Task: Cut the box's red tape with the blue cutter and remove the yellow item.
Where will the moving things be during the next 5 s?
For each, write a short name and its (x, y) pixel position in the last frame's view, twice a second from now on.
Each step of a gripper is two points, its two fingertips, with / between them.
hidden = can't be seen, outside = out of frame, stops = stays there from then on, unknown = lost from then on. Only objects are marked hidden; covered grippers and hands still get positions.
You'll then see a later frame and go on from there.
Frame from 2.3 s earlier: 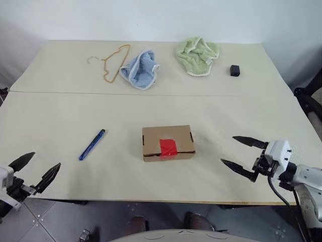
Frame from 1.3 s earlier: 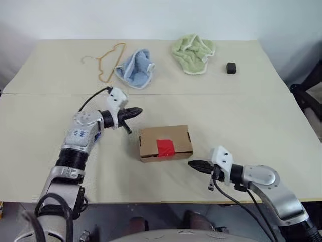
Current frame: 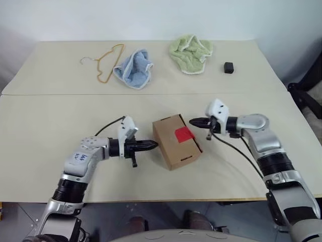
blue cutter: hidden (98, 152) (98, 152) (98, 152) (97, 152) (103, 151) (132, 172) (158, 186) (162, 187) (162, 183) (162, 182)
left gripper: (158, 144)/(158, 145) (75, 161)/(84, 166) (0, 185)/(18, 194) (36, 173)/(49, 180) (73, 161)/(81, 166) (95, 157)/(98, 160) (125, 172)/(126, 177) (148, 183)/(148, 189) (153, 183)/(153, 190) (153, 180)/(153, 187) (154, 180)/(154, 186)
right gripper: (189, 121)/(189, 122) (200, 129)/(199, 144) (208, 136)/(205, 170) (209, 135)/(205, 168) (210, 134)/(204, 165) (209, 132)/(203, 164) (194, 167)/(194, 197) (179, 188)/(180, 198) (175, 190)/(175, 193) (178, 185)/(178, 188) (176, 181)/(176, 184)

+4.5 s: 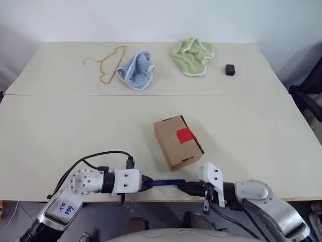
blue cutter: (162, 183) (162, 182) (162, 182) (163, 184) (164, 186) (165, 188) (166, 188) (166, 188) (163, 186) (165, 176) (171, 171)
left gripper: (153, 180)/(153, 187) (154, 180)/(154, 186) (154, 180)/(154, 185) (154, 180)/(155, 187) (155, 182)/(156, 189) (156, 185)/(157, 191) (157, 185)/(157, 192) (157, 185)/(158, 192) (155, 183)/(155, 189) (155, 173)/(155, 180) (162, 167)/(162, 174)
right gripper: (178, 185)/(178, 188) (176, 181)/(176, 184) (174, 178)/(174, 180) (175, 177)/(175, 179) (177, 177)/(177, 179) (179, 177)/(179, 179) (182, 181)/(182, 184) (173, 184)/(173, 187) (178, 179)/(178, 185) (194, 167)/(191, 178) (190, 167)/(184, 175)

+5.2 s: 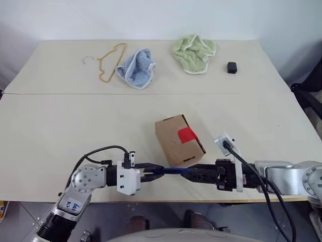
blue cutter: (172, 171) (174, 171) (175, 170) (183, 169) (212, 154) (216, 119) (209, 115) (208, 110) (206, 116) (204, 120) (202, 123)
left gripper: (164, 167)/(164, 174) (166, 167)/(166, 175) (166, 165)/(166, 175) (160, 156)/(162, 170) (142, 143)/(143, 148) (174, 131)/(174, 133) (177, 131)/(177, 133) (179, 131)/(179, 133) stops
right gripper: (187, 168)/(181, 174) (185, 168)/(181, 173) (185, 168)/(183, 172) (195, 167)/(193, 170) (228, 151)/(225, 155) (229, 117)/(226, 120) (220, 112)/(218, 115) (220, 107)/(218, 110) (218, 112)/(216, 116) (215, 117)/(213, 121) (212, 118)/(211, 122)

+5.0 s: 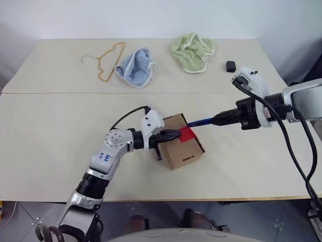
blue cutter: (202, 123) (206, 124) (208, 129) (204, 129) (203, 129) (206, 131) (206, 134) (209, 143) (219, 149) (236, 128) (235, 126)
left gripper: (182, 132)/(182, 134) (184, 133)/(184, 135) (185, 134)/(185, 135) (182, 135)/(182, 137) (180, 136)/(180, 138) (180, 136)/(180, 138) (179, 136)/(179, 138) (179, 136)/(179, 138) (177, 137)/(177, 139) (160, 139)/(160, 141) (144, 139)/(144, 140)
right gripper: (212, 118)/(211, 122) (217, 121)/(215, 125) (221, 129)/(219, 132) (215, 129)/(213, 133) (214, 129)/(212, 133) (219, 134)/(216, 138) (218, 137)/(216, 141) (222, 145)/(220, 149) (235, 152)/(232, 157) (248, 136)/(245, 138) (236, 131)/(234, 133)

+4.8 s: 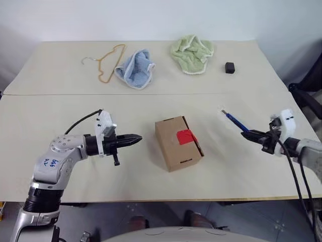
cardboard box with red tape: (179, 144) (179, 144) (175, 145) (169, 146) (169, 147) (170, 147) (169, 147) (172, 146) stops
blue cutter: (236, 123) (233, 130) (233, 130) (233, 130) (233, 130) (233, 130) (233, 130) hidden hidden (233, 130) (231, 129)
left gripper: (142, 137)/(142, 138) (146, 142)/(147, 144) (154, 145)/(154, 147) (151, 149)/(152, 150) (146, 136)/(147, 137) (157, 137)/(157, 139) (165, 141)/(165, 142) stops
right gripper: (243, 132)/(241, 134) (224, 129)/(223, 131) (198, 144)/(197, 146) (187, 151)/(186, 153) (197, 143)/(191, 151) (198, 139)/(187, 149) (195, 137)/(182, 147) (200, 133)/(189, 141) (204, 134)/(195, 142) (197, 138)/(195, 140) (190, 141)/(189, 142)

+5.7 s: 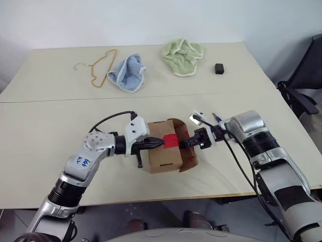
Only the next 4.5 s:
cardboard box with red tape: (171, 146) (173, 145) (211, 136) (224, 134) (226, 134) (224, 135) (226, 135) (234, 135) (229, 135) (223, 136)
blue cutter: (226, 129) (228, 129) (233, 130) hidden hidden hidden hidden hidden hidden hidden
left gripper: (164, 141)/(164, 143) (166, 141)/(166, 143) (196, 137)/(196, 138) (204, 139)/(204, 141) (200, 144)/(201, 145) (204, 139)/(204, 141) (209, 137)/(209, 138) (190, 152)/(190, 153) (199, 144)/(199, 146) (212, 135)/(212, 137)
right gripper: (180, 144)/(179, 146) (182, 144)/(182, 146) (218, 132)/(217, 134) (229, 127)/(228, 129) (227, 126)/(226, 128) (224, 127)/(223, 129) (227, 127)/(226, 129) (238, 129)/(237, 131) (230, 129)/(229, 131) (222, 130)/(221, 132)

